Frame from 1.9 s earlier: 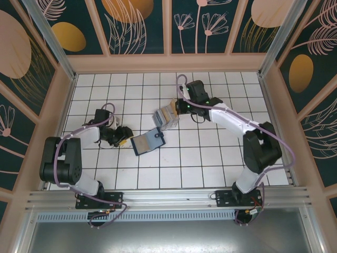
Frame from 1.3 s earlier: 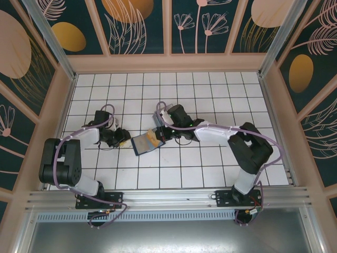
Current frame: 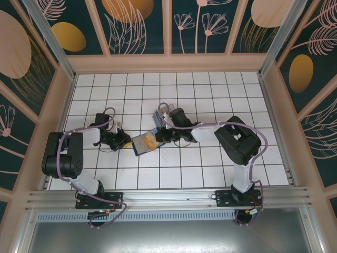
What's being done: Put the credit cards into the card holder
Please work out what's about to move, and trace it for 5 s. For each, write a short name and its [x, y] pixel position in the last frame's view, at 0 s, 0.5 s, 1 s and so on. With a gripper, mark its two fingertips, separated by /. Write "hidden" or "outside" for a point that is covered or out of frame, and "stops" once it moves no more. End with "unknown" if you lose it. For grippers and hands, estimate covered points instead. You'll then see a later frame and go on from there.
orange credit card: [151, 141] [148, 141] [148, 141] [148, 141] [148, 141] [145, 143] [143, 145] stops
robot's right gripper: [155, 139]/[155, 139] [152, 139]/[152, 139] [152, 140]/[153, 140] [154, 141]/[154, 141] [154, 141]/[154, 141] [151, 143]/[151, 143] [149, 145]/[149, 145] [148, 147]/[150, 147] [145, 150]/[148, 150] [146, 145]/[153, 144] [157, 137]/[166, 135]

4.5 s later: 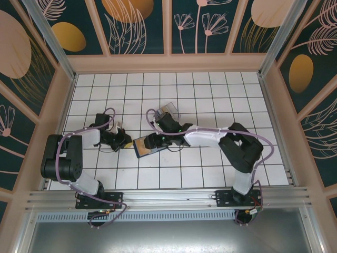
navy blue card holder: [150, 144] [150, 144] [151, 144] [151, 144] [151, 144] [149, 144] [146, 145] [151, 148] [156, 148] stops
robot's left gripper: [132, 143]/[133, 143] [129, 144]/[134, 140] [128, 147]/[134, 143] [129, 147]/[134, 143] [132, 150]/[137, 145] [132, 149]/[136, 146] [133, 142]/[135, 140] [143, 143]/[148, 140] [150, 142]/[155, 140] [154, 143]/[161, 140] [156, 143]/[162, 141]
robot's right gripper: [146, 145]/[153, 144] [156, 137]/[166, 135] [159, 140]/[167, 138] [162, 139]/[168, 137] [164, 137]/[164, 137] [164, 140]/[164, 140] [155, 147]/[155, 147] [157, 149]/[157, 149] [165, 148]/[165, 148] [166, 144]/[168, 144] [165, 144]/[169, 144]

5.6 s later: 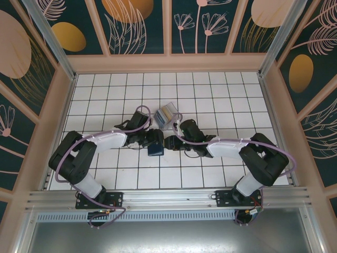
navy blue card holder: [156, 146] [155, 144] [155, 144] [154, 144] [153, 141] stops
robot's left gripper: [154, 141]/[162, 138] [144, 140]/[151, 138] [141, 138]/[147, 136] [139, 140]/[146, 137] [140, 140]/[147, 137] [139, 140]/[145, 137] [139, 139]/[146, 136] [143, 139]/[149, 137] [143, 138]/[149, 137] [138, 131]/[144, 129] [138, 136]/[145, 133]
robot's right gripper: [164, 143]/[169, 143] [159, 143]/[165, 143] [164, 147]/[170, 145] [158, 153]/[164, 145] [157, 145]/[165, 137] [157, 142]/[165, 136] [165, 134]/[169, 132] [166, 135]/[169, 134] [162, 138]/[166, 138] [159, 145]/[166, 140] [156, 144]/[164, 137]

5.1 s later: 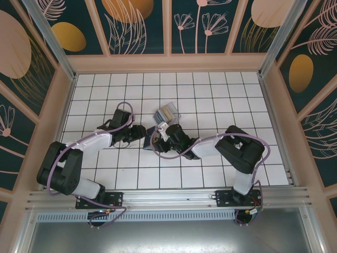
robot's left gripper: [138, 136]/[145, 133] [139, 136]/[145, 133] [141, 138]/[147, 136] [142, 138]/[148, 136] [142, 138]/[148, 136] [142, 138]/[149, 136] [142, 138]/[149, 136] [143, 138]/[149, 136] [147, 139]/[150, 138] stops
robot's right gripper: [155, 142]/[162, 136] [160, 137]/[165, 135] [166, 139]/[170, 138] [164, 135]/[168, 135] [157, 134]/[161, 133] [159, 136]/[162, 136] [159, 136]/[163, 135] [160, 135]/[161, 135] [158, 136]/[161, 136] [158, 136]/[162, 136] [160, 138]/[163, 138]

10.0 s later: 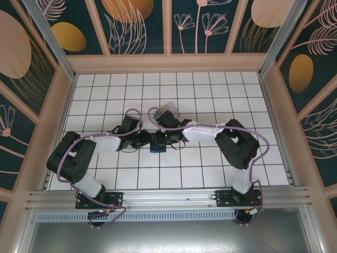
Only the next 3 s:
robot's left gripper: [150, 140]/[152, 139] [132, 116]/[142, 112] [94, 122]/[111, 112] [89, 123]/[108, 119] [88, 116]/[108, 113] stops
robot's right gripper: [159, 142]/[160, 142] [164, 120]/[174, 117] [219, 114]/[239, 117] [236, 125]/[255, 130] [228, 116]/[246, 119] [229, 113]/[247, 116] [228, 113]/[246, 116]

